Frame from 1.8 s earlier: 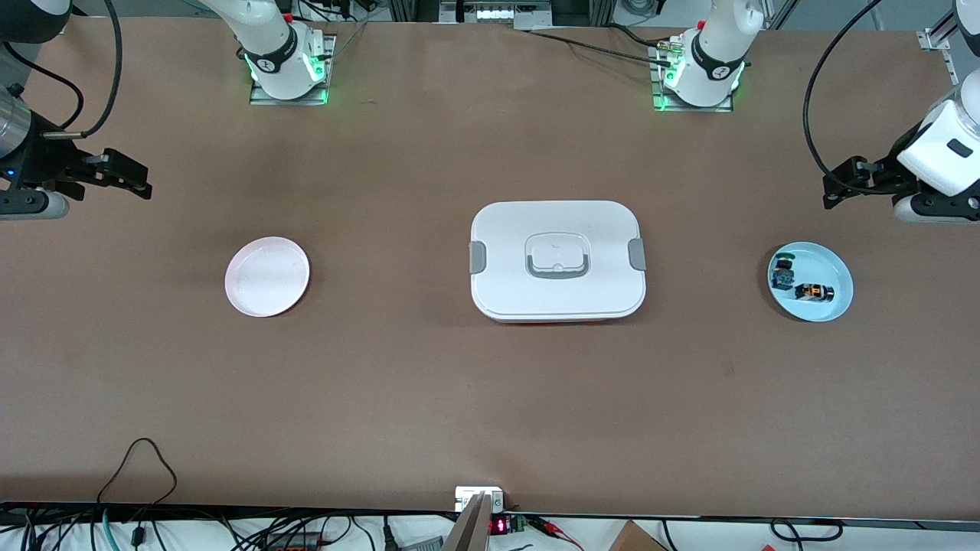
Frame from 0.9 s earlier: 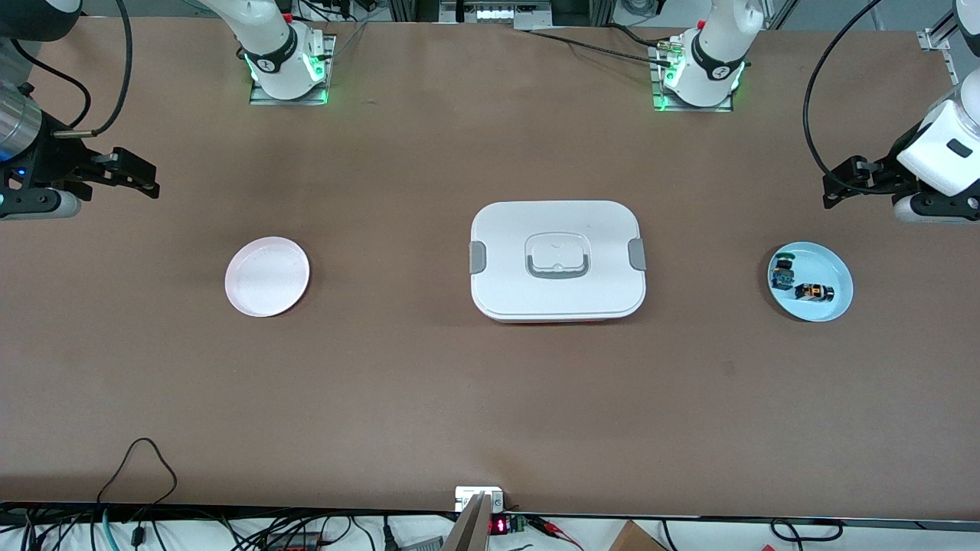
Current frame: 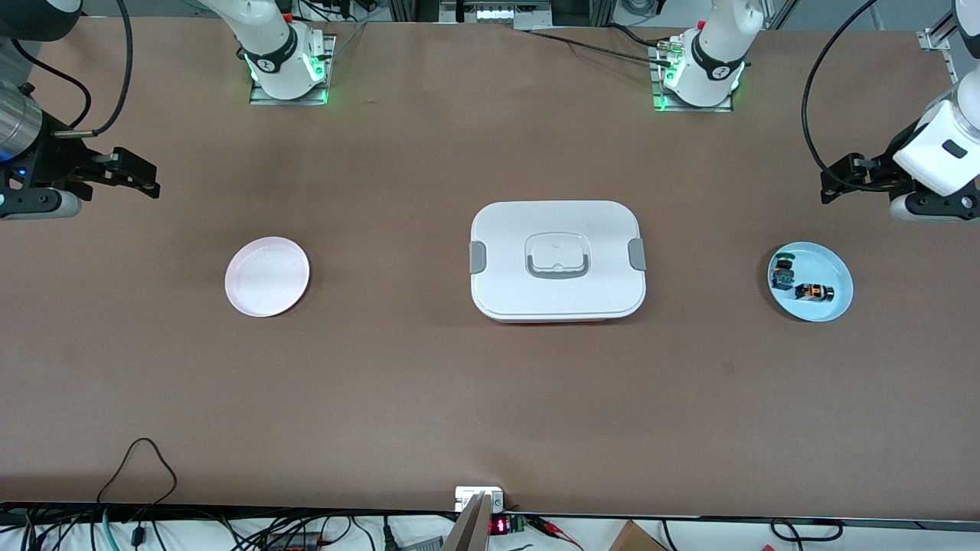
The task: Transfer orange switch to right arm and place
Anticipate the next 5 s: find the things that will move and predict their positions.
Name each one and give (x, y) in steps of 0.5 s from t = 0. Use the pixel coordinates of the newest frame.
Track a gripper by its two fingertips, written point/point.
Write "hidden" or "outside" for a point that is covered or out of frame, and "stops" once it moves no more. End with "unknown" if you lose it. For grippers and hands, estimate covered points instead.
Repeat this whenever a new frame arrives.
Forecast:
robot's left gripper: (824, 198)/(887, 200) (821, 197)/(883, 199) (827, 200)/(888, 200) (831, 229)/(884, 224) (842, 276)/(889, 276) (818, 292)/(862, 293) (807, 299)/(851, 301) (801, 295)/(843, 298) (797, 291)/(838, 294) (796, 291)/(835, 293) (806, 300)/(837, 302)

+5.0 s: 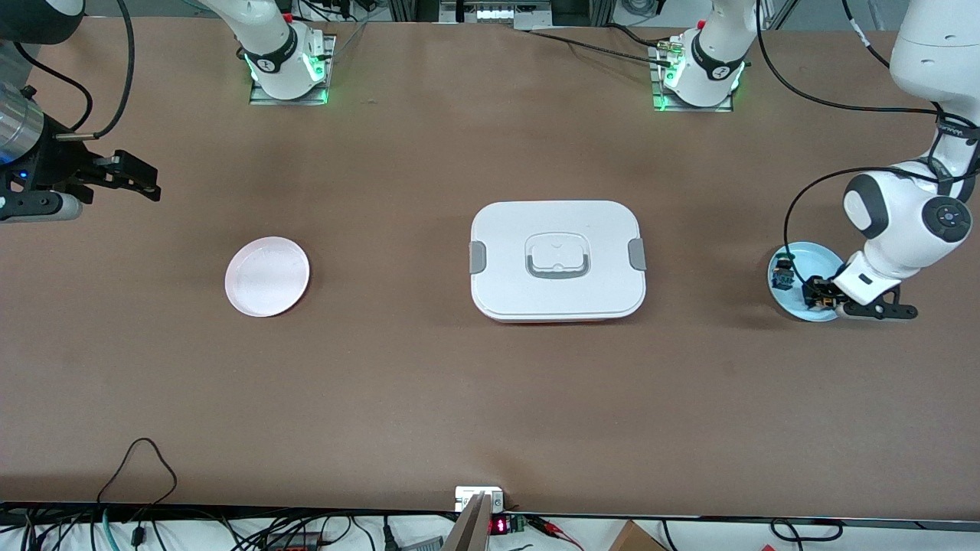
orange and black switch: (819, 297) (814, 295) (810, 293) (722, 256) (619, 213) (538, 202) (455, 205) (430, 202) stops
robot's left gripper: (808, 302)/(840, 304) (840, 310)/(876, 316) (817, 297)/(851, 308) (714, 250)/(734, 275) (612, 178)/(615, 220) (530, 176)/(526, 225) (442, 186)/(444, 233) (423, 184)/(426, 229) stops
robot's right gripper: (95, 198)/(156, 195) (95, 198)/(156, 196) (93, 197)/(154, 195) (125, 198)/(180, 192) (206, 202)/(245, 188) (286, 212)/(306, 198) (354, 202)/(355, 196) (402, 197)/(398, 194) (422, 200)/(418, 195) (430, 195)/(426, 186) (431, 199)/(422, 192)

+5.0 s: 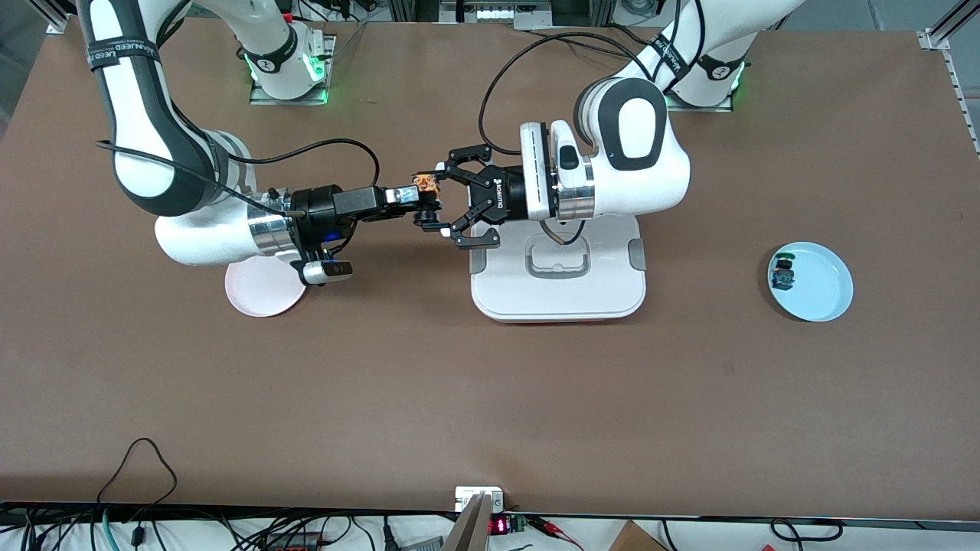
orange and black switch: (426, 201) (426, 201) (426, 201) (426, 201) (425, 201) (405, 211) (371, 217) (347, 214) (308, 215) (279, 220) (245, 235)
robot's left gripper: (418, 181)/(421, 226) (418, 181)/(421, 226) (418, 181)/(421, 226) (419, 176)/(423, 229) (422, 172)/(427, 234) (433, 176)/(437, 239) (483, 176)/(479, 241) (541, 176)/(530, 237) (591, 166)/(589, 220) (663, 170)/(690, 212) (730, 180)/(782, 210)
robot's right gripper: (431, 199)/(422, 192) (433, 200)/(425, 194) (438, 200)/(434, 196) (438, 200)/(435, 196) (438, 200)/(434, 195) (420, 212)/(415, 208) (386, 219)/(380, 215) (357, 216)/(358, 209) (311, 217)/(317, 210) (274, 216)/(283, 207) (235, 244)/(244, 230)

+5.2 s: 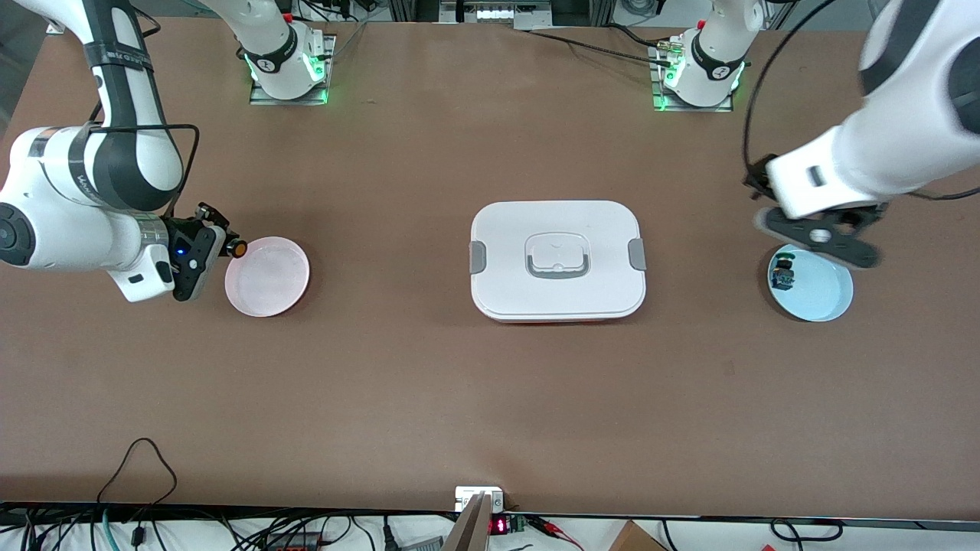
orange and black switch: (231, 243) (232, 262) (245, 271) (252, 274) (260, 273) stops
robot's left gripper: (759, 195)/(820, 220) (802, 186)/(866, 194) (801, 180)/(863, 183) stops
robot's right gripper: (226, 252)/(233, 237) (228, 273)/(233, 257) (243, 283)/(247, 267) (248, 285)/(251, 271) (255, 285)/(259, 271) (263, 281)/(267, 263) (251, 292)/(261, 253) (227, 300)/(241, 256) (208, 293)/(238, 251) (202, 264)/(247, 240) (160, 234)/(216, 222)

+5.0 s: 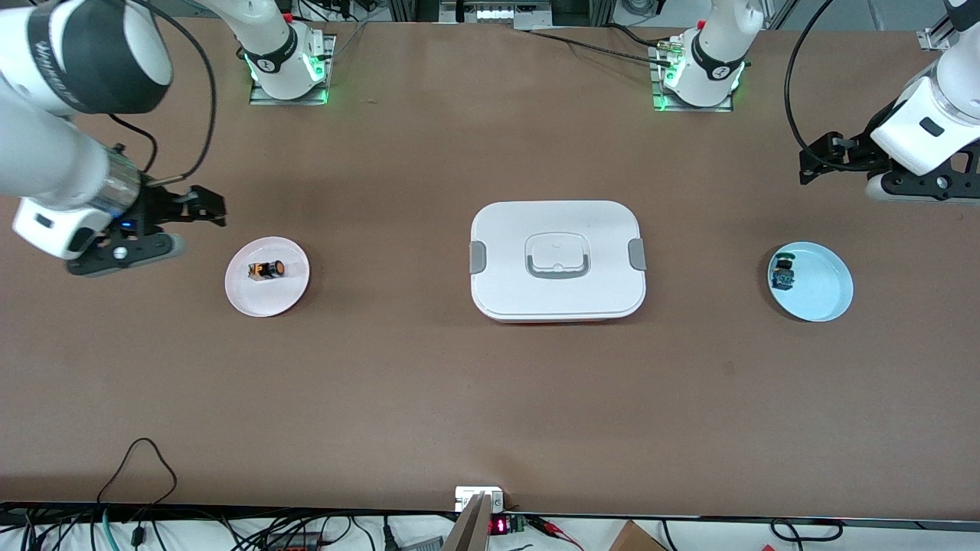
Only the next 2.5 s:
robot's right gripper: (165, 235)/(220, 221) (81, 227)/(139, 228) (76, 214)/(134, 216) (75, 209)/(132, 211) (68, 208)/(127, 210) (65, 202)/(124, 203)

